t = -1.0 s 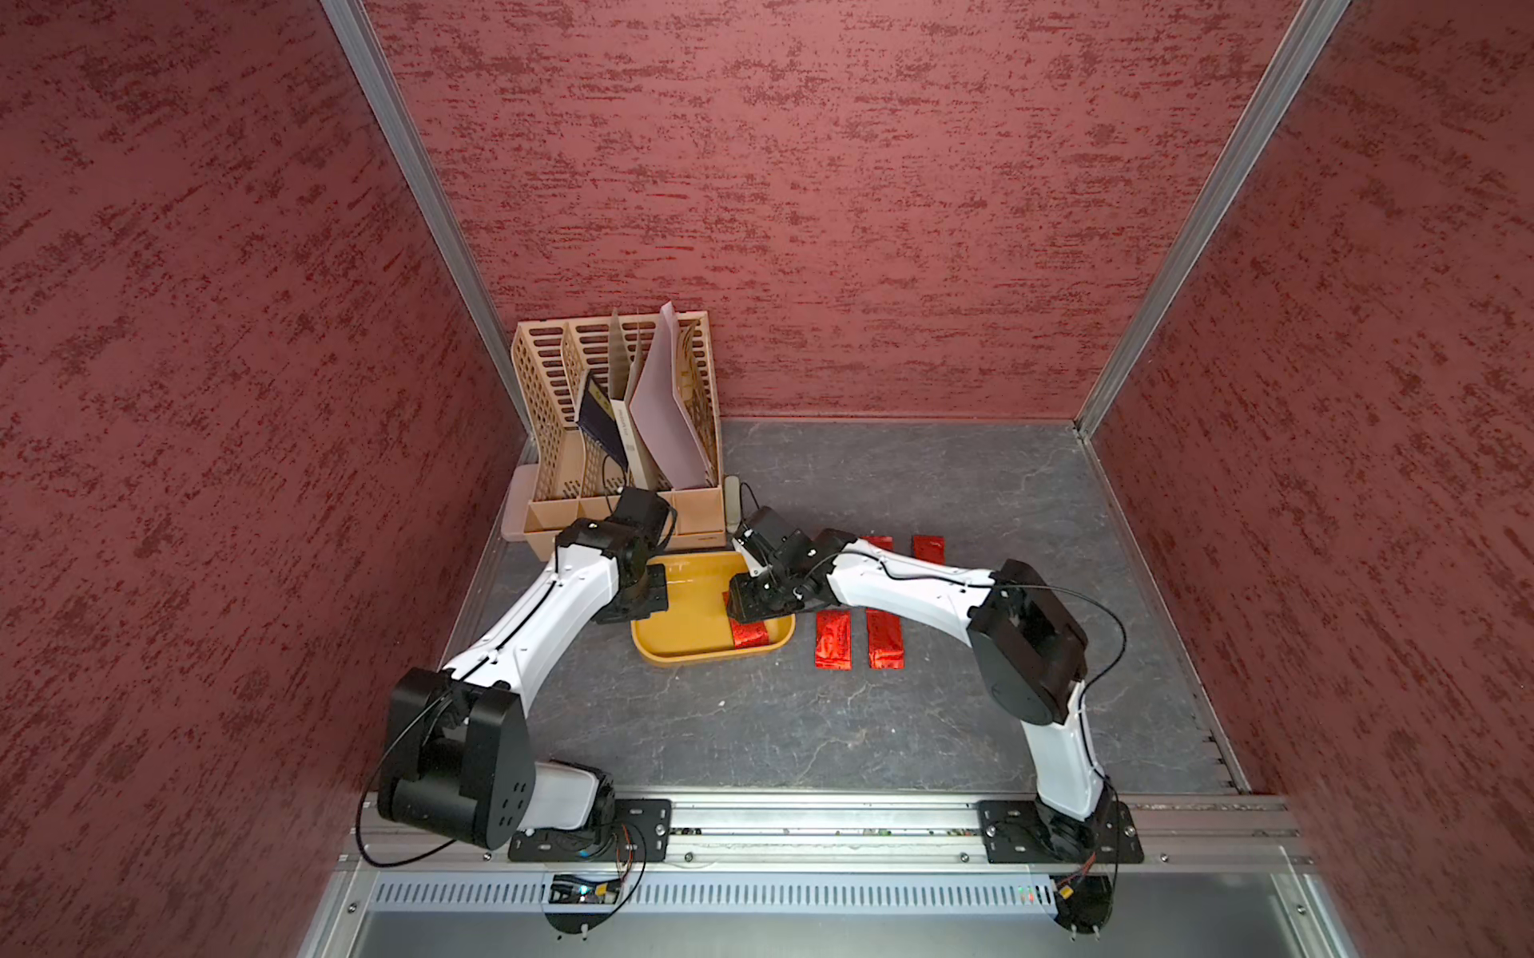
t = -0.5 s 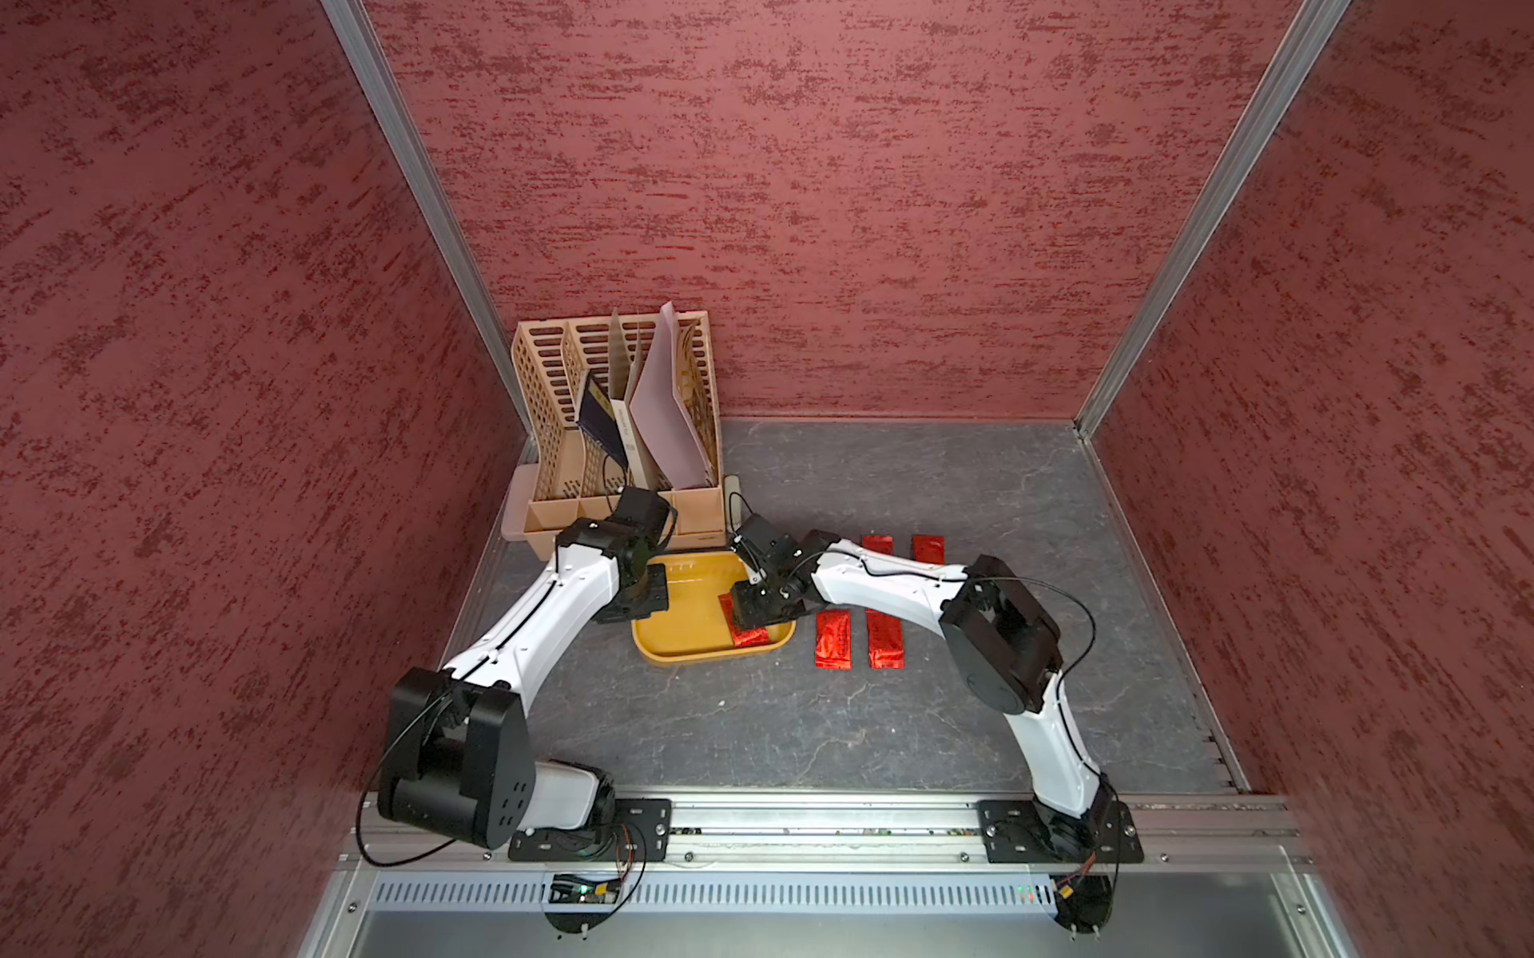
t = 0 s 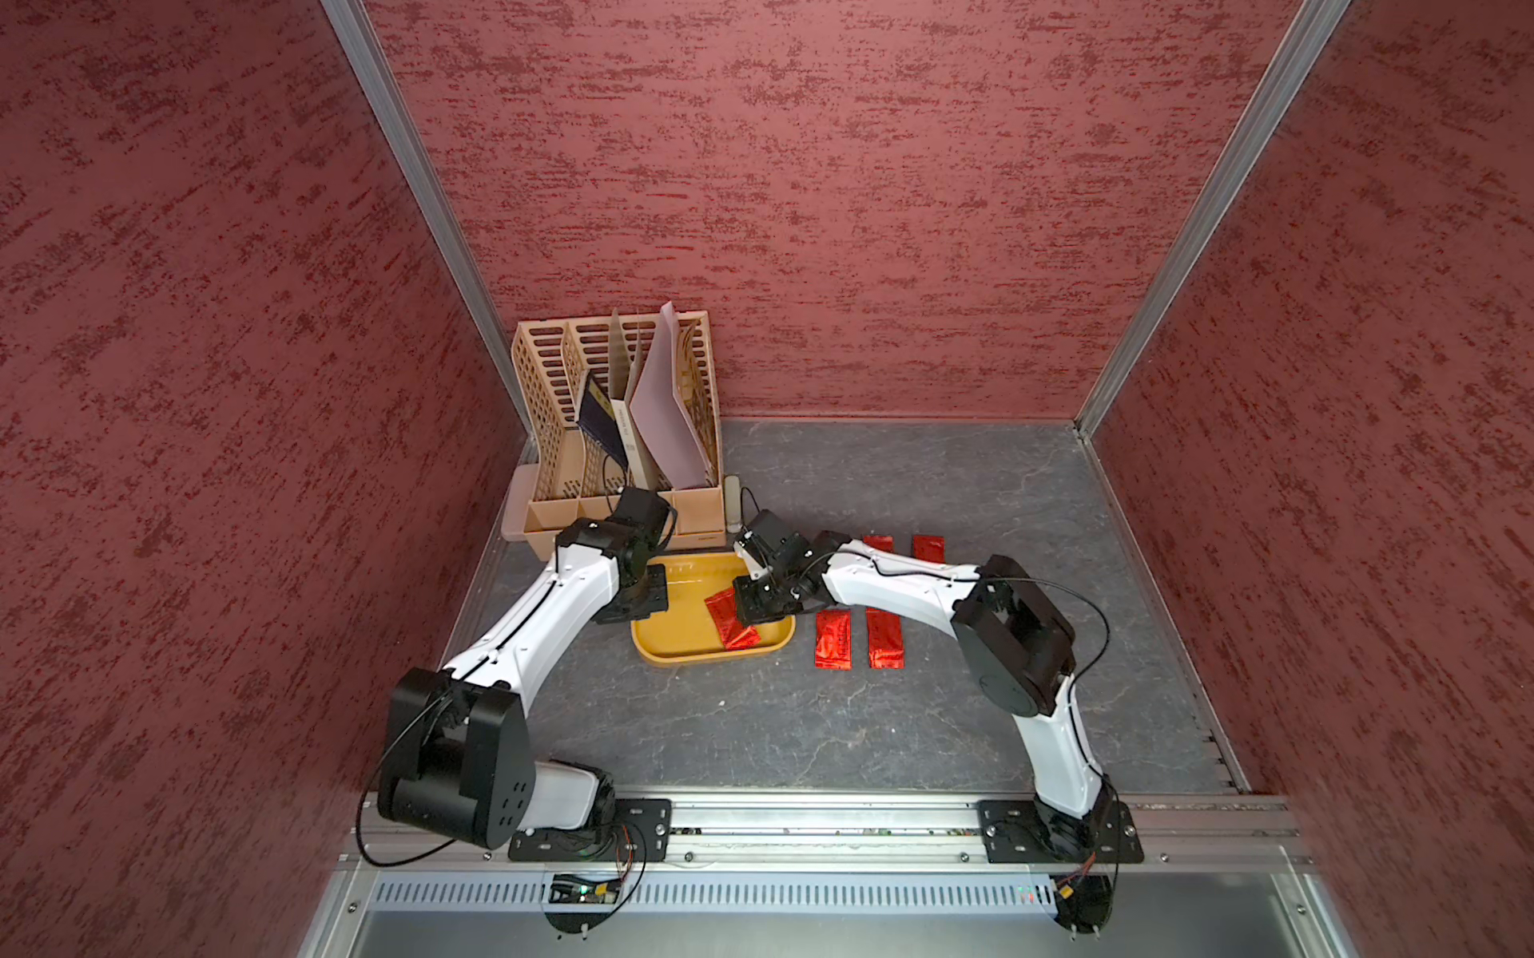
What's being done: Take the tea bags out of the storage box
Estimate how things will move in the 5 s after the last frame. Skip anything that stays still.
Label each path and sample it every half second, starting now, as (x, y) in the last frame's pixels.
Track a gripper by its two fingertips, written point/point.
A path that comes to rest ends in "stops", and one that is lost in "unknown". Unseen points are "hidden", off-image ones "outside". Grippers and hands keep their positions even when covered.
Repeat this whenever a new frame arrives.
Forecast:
red tea bag: (731, 618) (724, 594) (891, 566) (944, 632) stops
left gripper: (630, 613)/(642, 613) (630, 613)/(642, 613) (630, 613)/(642, 613) (630, 613)/(642, 613) (630, 613)/(642, 613) (630, 613)/(642, 613) (631, 614)/(643, 614) (628, 613)/(649, 613) (610, 595)/(664, 594) (592, 577)/(678, 575) (584, 558)/(664, 555)
right gripper: (745, 620)/(741, 606) (741, 599)/(738, 587) (906, 573)/(906, 561) (959, 632)/(959, 620) (950, 634)/(954, 622) (945, 632)/(953, 617) (946, 617)/(957, 600) (956, 599)/(971, 589) (970, 590)/(1019, 588) (985, 582)/(1067, 587) (989, 548)/(1066, 556)

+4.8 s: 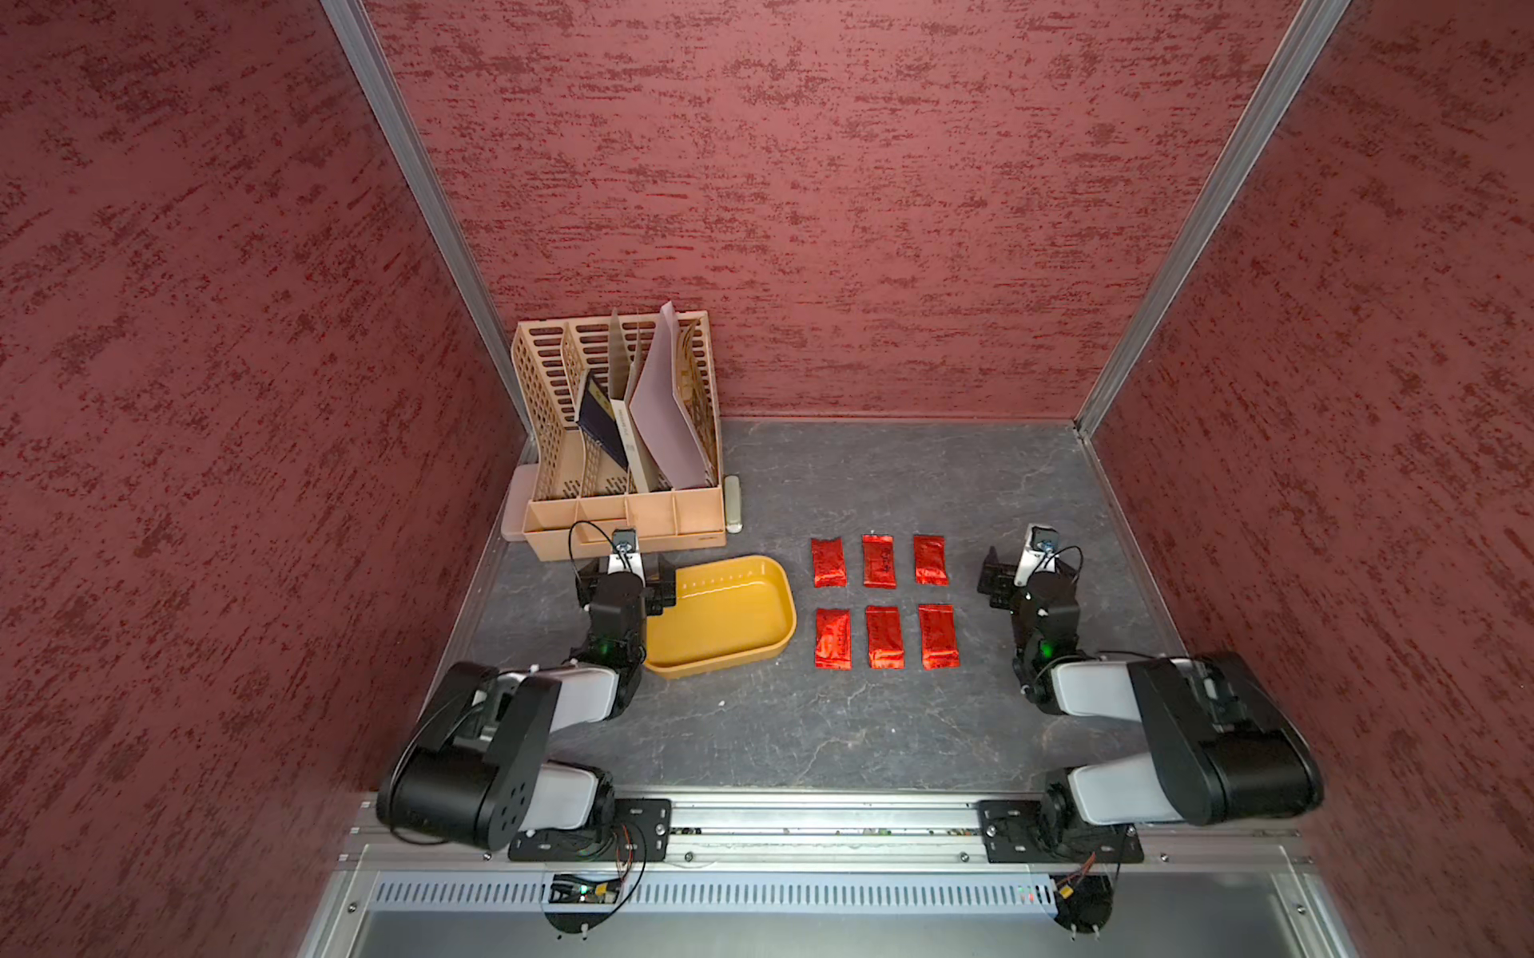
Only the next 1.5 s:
left gripper: (585, 565)/(666, 563) (584, 550)/(661, 547) (583, 535)/(655, 530) (582, 534)/(654, 529)

